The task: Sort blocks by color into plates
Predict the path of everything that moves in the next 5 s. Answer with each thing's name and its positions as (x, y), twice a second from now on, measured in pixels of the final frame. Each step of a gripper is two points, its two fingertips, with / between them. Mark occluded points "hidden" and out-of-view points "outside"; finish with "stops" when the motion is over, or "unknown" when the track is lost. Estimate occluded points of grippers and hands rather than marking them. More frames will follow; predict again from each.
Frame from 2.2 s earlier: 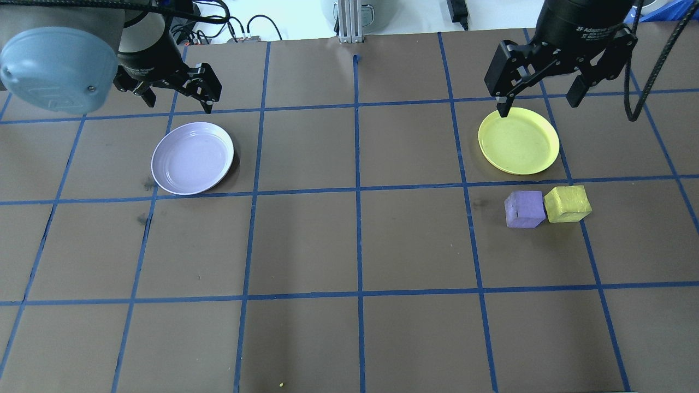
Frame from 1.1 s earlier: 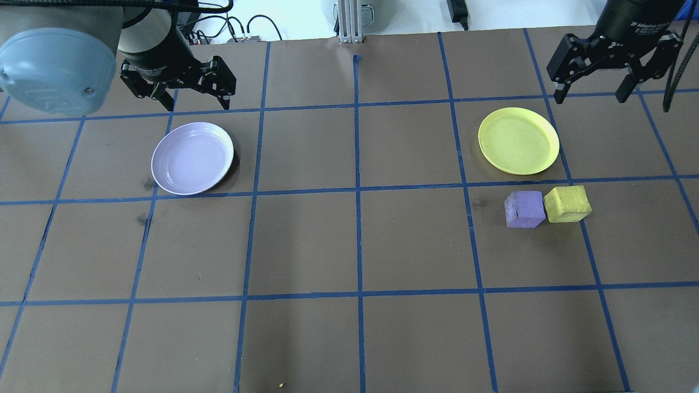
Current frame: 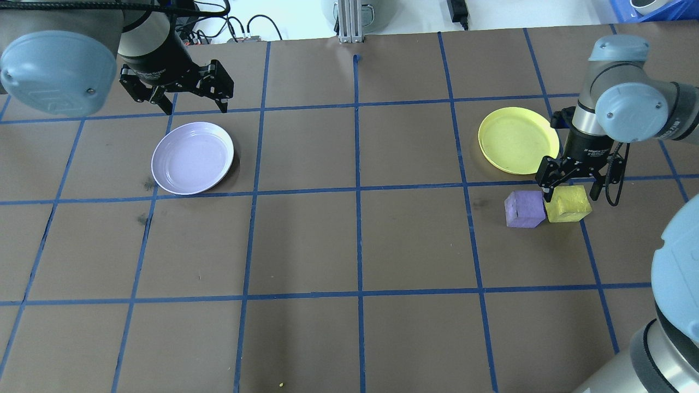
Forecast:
yellow block: (568, 203) (566, 204) (573, 173) (546, 128) (532, 129) (528, 133) (528, 133) (528, 133) (528, 133) hidden (528, 133)
purple block: (524, 209) (524, 209) (524, 209) (524, 209) (524, 209) (524, 209) (524, 209) (524, 209) (524, 209) (514, 201) (476, 191)
robot's left gripper: (172, 111)/(223, 108) (164, 115)/(217, 114) (166, 122)/(218, 121) stops
robot's right gripper: (553, 201)/(587, 200) (562, 209)/(573, 209) (570, 176)/(584, 175) (538, 132)/(559, 129) (516, 131)/(556, 125) (520, 130)/(561, 123) (524, 157)/(568, 152) (517, 204)/(560, 201) (523, 224)/(535, 224) (514, 218)/(521, 219) (469, 203)/(479, 204)

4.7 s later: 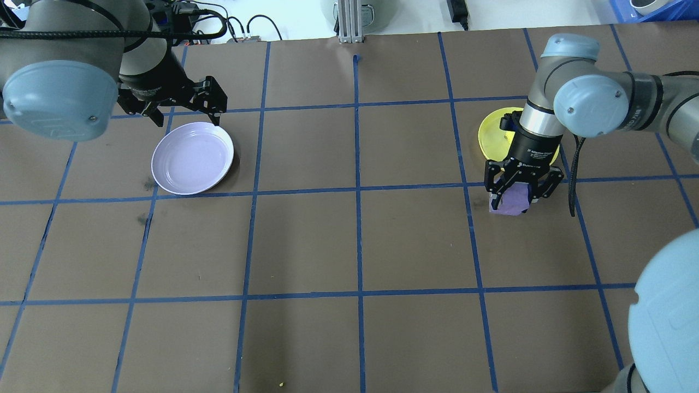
purple block: (509, 196) (452, 194) (377, 211) (323, 223) (321, 221) (320, 221) stops
robot's left gripper: (164, 122)/(216, 121) (162, 119)/(214, 118) (148, 117)/(199, 117) (143, 120)/(194, 121) (154, 122)/(204, 122) (195, 135)/(244, 130) (259, 169)/(305, 159) (289, 194)/(331, 183) (299, 212)/(339, 203) (321, 224)/(323, 224) (324, 221)/(324, 221)
robot's right gripper: (506, 211)/(514, 212) (434, 202)/(445, 203) (336, 222)/(351, 222) (301, 236)/(342, 232) (315, 214)/(357, 211) (399, 170)/(447, 173) (469, 132)/(525, 142) (494, 135)/(555, 143) (495, 140)/(558, 147) stops

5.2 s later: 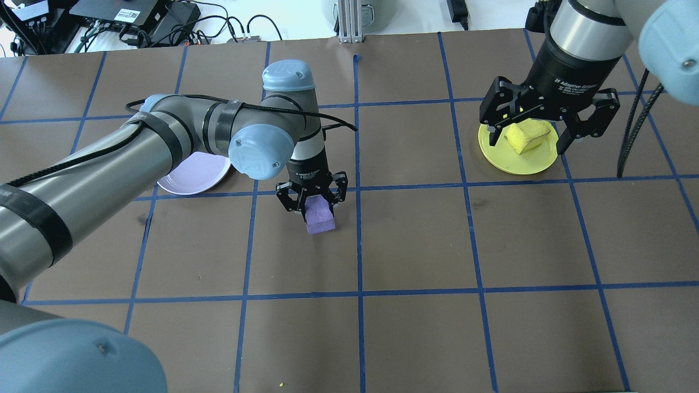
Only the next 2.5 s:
purple block: (318, 214) (262, 163) (179, 136) (163, 137) (186, 136) (203, 140)
robot's left gripper: (320, 219)/(320, 219) (265, 168)/(265, 168) (168, 139)/(168, 139) (157, 139)/(166, 139) (152, 141)/(189, 142) (146, 133)/(185, 135)

